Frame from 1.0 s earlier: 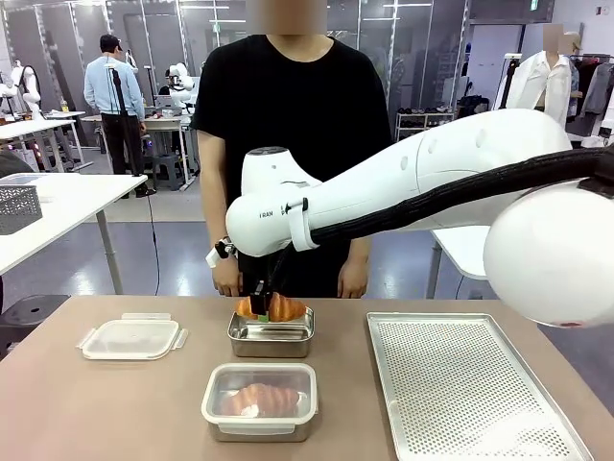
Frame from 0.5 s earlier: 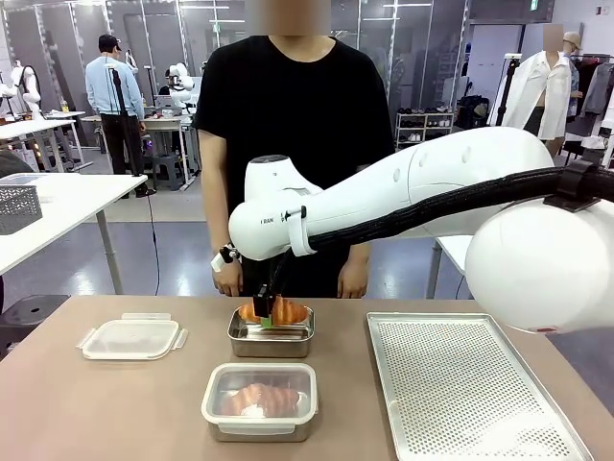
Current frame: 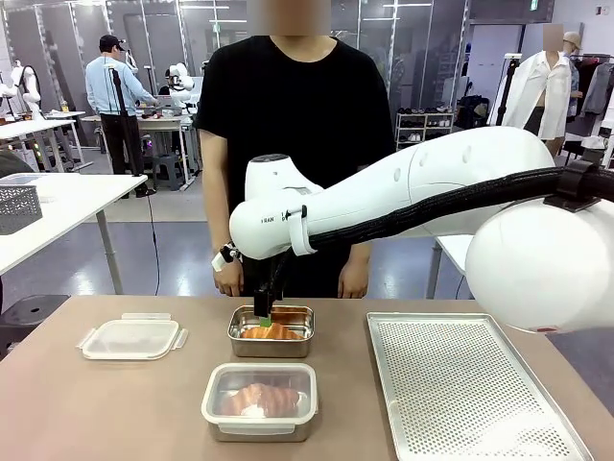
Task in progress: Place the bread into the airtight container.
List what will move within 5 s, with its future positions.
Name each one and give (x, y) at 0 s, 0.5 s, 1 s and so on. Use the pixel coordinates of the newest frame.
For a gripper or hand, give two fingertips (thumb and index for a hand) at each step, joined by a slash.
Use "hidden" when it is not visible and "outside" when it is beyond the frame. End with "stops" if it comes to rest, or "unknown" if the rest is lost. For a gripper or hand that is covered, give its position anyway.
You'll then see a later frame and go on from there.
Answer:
clear plastic lid with latches: (132, 338) (132, 338) (132, 338) (132, 338) (132, 338) (132, 338) (132, 338) (132, 338) (156, 321) (247, 270) (269, 300)
human hand on the left: (242, 289)/(237, 297) (242, 289)/(237, 297) (242, 289)/(237, 297) (243, 288)/(239, 297) (247, 288)/(242, 297) (255, 286)/(250, 295) (223, 277)/(215, 287) (162, 308)/(151, 319) (167, 284)/(160, 292) (234, 258)/(228, 270) (239, 295)/(226, 308)
human hand on the right: (340, 294)/(345, 301) (340, 294)/(345, 301) (340, 294)/(346, 301) (342, 294)/(347, 301) (345, 295)/(351, 302) (355, 296)/(361, 303) (370, 297)/(376, 303) (358, 295)/(364, 302) (312, 291)/(318, 298) (293, 260)/(294, 271) (301, 300)/(313, 310)
robot's right gripper: (278, 302)/(265, 325) (278, 300)/(266, 323) (278, 300)/(266, 324) (277, 300)/(265, 323) (331, 268)/(315, 284) (451, 254)/(429, 265) (580, 202)/(550, 215) outside outside/(607, 102) stops

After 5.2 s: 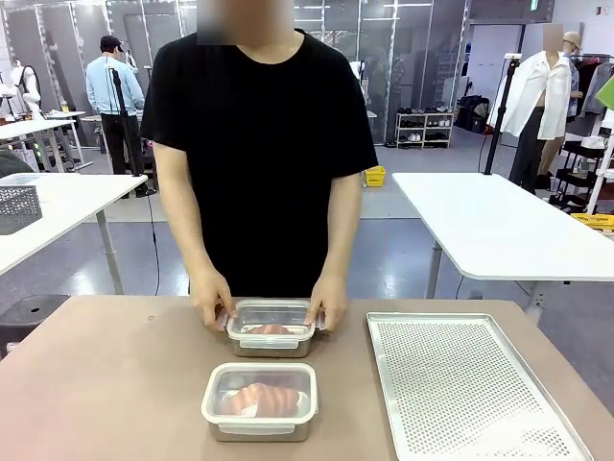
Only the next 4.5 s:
human hand on the left: (234, 316)/(219, 329) (236, 318)/(223, 333) (243, 316)/(236, 335) (268, 300)/(276, 332) (267, 303)/(260, 336) (252, 317)/(239, 356) (222, 310)/(221, 329) (248, 281)/(249, 292) (254, 280)/(253, 289) (252, 286)/(249, 295)
human hand on the right: (307, 323)/(325, 331) (306, 323)/(324, 331) (301, 318)/(314, 331) (282, 299)/(272, 331) (285, 303)/(285, 339) (300, 328)/(304, 357) (351, 294)/(355, 314) (345, 270)/(348, 278) (349, 276)/(353, 282) (359, 289)/(364, 295)

